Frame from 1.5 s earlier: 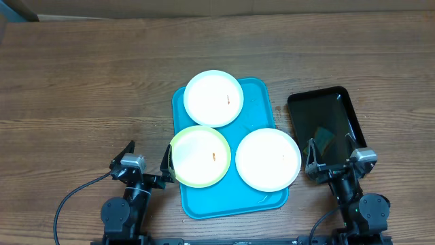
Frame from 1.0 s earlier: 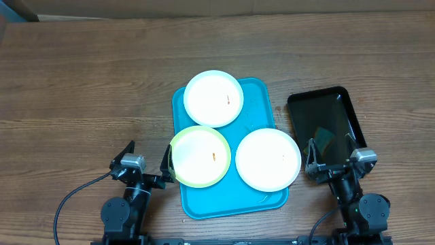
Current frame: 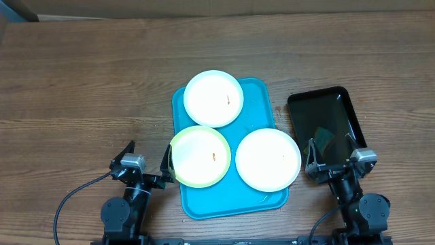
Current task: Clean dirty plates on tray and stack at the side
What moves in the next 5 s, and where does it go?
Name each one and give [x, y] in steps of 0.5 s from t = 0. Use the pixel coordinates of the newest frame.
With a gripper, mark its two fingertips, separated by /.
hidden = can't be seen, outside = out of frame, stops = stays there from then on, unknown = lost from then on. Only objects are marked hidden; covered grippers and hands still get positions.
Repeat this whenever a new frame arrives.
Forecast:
robot's left gripper: [135, 143]/[170, 147] [135, 143]/[170, 147] [135, 143]/[170, 147] [138, 143]/[172, 147] [154, 138]/[185, 153] [162, 128]/[191, 138] [185, 135]/[208, 144] [178, 151]/[211, 160] [180, 150]/[213, 159] [181, 150]/[214, 159] [186, 151]/[218, 159]
robot's right gripper: [312, 141]/[346, 136] [312, 141]/[346, 136] [312, 141]/[346, 136] [311, 141]/[346, 136] [294, 153]/[320, 142] [309, 145]/[343, 141] [315, 128]/[341, 140] [318, 142]/[333, 150] [320, 144]/[321, 144] [320, 136]/[336, 145] [321, 156]/[321, 156]

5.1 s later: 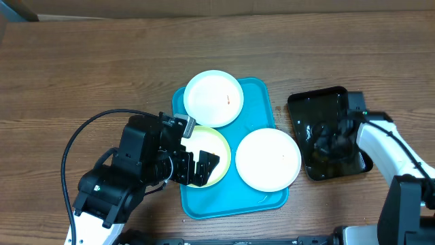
robot's left gripper: [186, 151]/[218, 160] [193, 150]/[221, 161] [203, 157]/[231, 172] [200, 155]/[230, 170] [201, 154]/[230, 170] [204, 154]/[232, 166] [205, 155]/[232, 160] [216, 153]/[240, 157] [217, 155]/[241, 159] [219, 152]/[244, 157] [231, 146]/[252, 152]
robot's right gripper: [324, 154]/[324, 154] [327, 134]/[339, 141] [325, 140]/[325, 141] [321, 121]/[336, 128] [326, 138]/[326, 138] [321, 132]/[338, 140] [327, 140]/[327, 140] [334, 137]/[334, 137] [322, 142]/[336, 149] [325, 143]/[330, 146] [331, 149]/[331, 149]

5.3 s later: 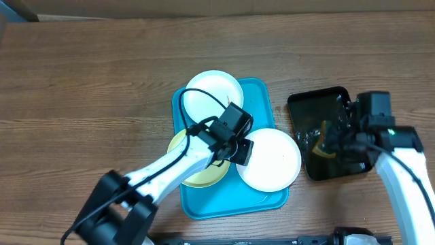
white plate: [268, 160] [268, 160] [270, 154] [271, 154] [273, 155] [271, 154] [270, 149] [271, 142] [272, 132] [311, 110] [319, 95]
green and yellow sponge: [326, 140] [315, 146] [290, 149] [290, 149] [297, 150] [317, 141] [319, 143] [314, 148] [309, 148] [309, 148] hidden
robot's left gripper: [235, 149]/[250, 153] [238, 145]/[245, 147] [241, 147]/[241, 147] [241, 148]/[241, 148] [246, 148]/[246, 148] [240, 147]/[240, 147] [240, 143]/[240, 144] [241, 130]/[242, 130] [243, 120]/[243, 120] [281, 95]/[281, 95] [300, 84]/[300, 84]
robot's right gripper: [330, 142]/[330, 143] [315, 150]/[315, 150] [285, 150]/[285, 150] [279, 154]/[280, 154] [308, 156]/[308, 156] [330, 141]/[330, 141] [335, 146]/[337, 147] [309, 150]/[311, 151] [320, 134]/[341, 148] [351, 140]/[371, 161] [351, 140]/[371, 162]

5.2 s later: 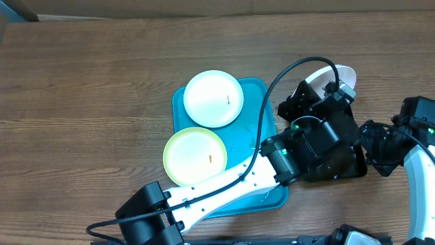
white plate: [322, 91] [316, 88] [310, 86] [256, 90] [154, 106] [107, 127] [111, 138] stops
yellow-green plate: [195, 158] [195, 158] [195, 158] [195, 158] [195, 158] [195, 158] [195, 158] [195, 158] [205, 156] [226, 161] [228, 160]
robot's left gripper: [302, 82]/[302, 82] [301, 78]/[301, 78] [296, 77]/[296, 77] [259, 96]/[259, 96] [99, 115]/[100, 115] [82, 154]/[82, 154] [114, 147]/[129, 134] [152, 151]/[171, 149] [177, 157]/[177, 157] [197, 155]/[197, 155] [199, 156]/[199, 156]
robot's right gripper: [351, 140]/[372, 162] [351, 141]/[371, 162] [351, 142]/[371, 162] [351, 142]/[371, 162] [351, 142]/[371, 162] [351, 142]/[371, 162] [350, 142]/[372, 162] [350, 142]/[372, 163] [350, 141]/[370, 160] [315, 139]/[331, 146] [312, 147]/[314, 148]

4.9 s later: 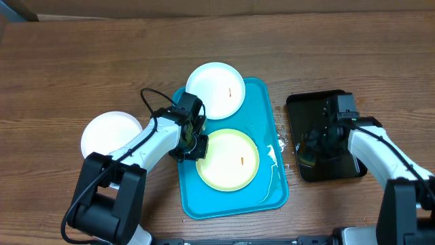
yellow-green plate: [228, 160] [228, 159] [229, 159] [229, 159] [229, 159] [229, 159] [230, 159] [230, 159] [235, 157] stops
green and yellow sponge: [309, 150] [315, 153] [315, 151] [313, 151] [315, 152] [315, 154] [315, 152] [317, 153] [275, 138] [234, 160] [251, 158]
robot's left gripper: [198, 156]/[198, 156] [200, 156]/[200, 156] [200, 156]/[200, 156] [200, 156]/[200, 156] [200, 156]/[200, 156] [200, 156]/[200, 156] [201, 156]/[201, 156] [202, 155]/[202, 155] [207, 152]/[207, 152] stops
robot's right gripper: [311, 146]/[315, 148] [316, 146]/[324, 150] [310, 161]/[318, 164] [313, 146]/[328, 152] [313, 144]/[325, 149] [316, 146]/[327, 149] [315, 151]/[322, 153] [322, 149]/[322, 149] [273, 139]/[273, 139] [235, 164]/[235, 164] [258, 159]/[258, 159]

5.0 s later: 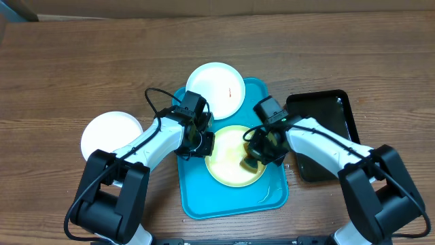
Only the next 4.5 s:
yellow-green plate: [236, 156] [240, 157] [236, 157] [236, 153] [273, 120] [329, 88] [318, 91] [319, 96] [318, 98] [314, 99]
green and yellow sponge: [251, 158] [266, 156] [309, 138] [316, 157] [322, 154] stops
robot's left gripper: [207, 152]/[207, 152] [210, 153]/[210, 153] [206, 153]/[206, 153] [207, 147]/[207, 147] [241, 112]/[241, 112] [291, 77]/[291, 77] [291, 76]/[291, 76] [303, 83]/[303, 83] [304, 80]/[304, 80] [300, 83]/[300, 83]
robot's right gripper: [258, 159]/[258, 159] [274, 156]/[274, 156] [316, 135]/[317, 135] [320, 148]/[333, 156] [348, 132]/[372, 156] [351, 139]/[375, 164] stops

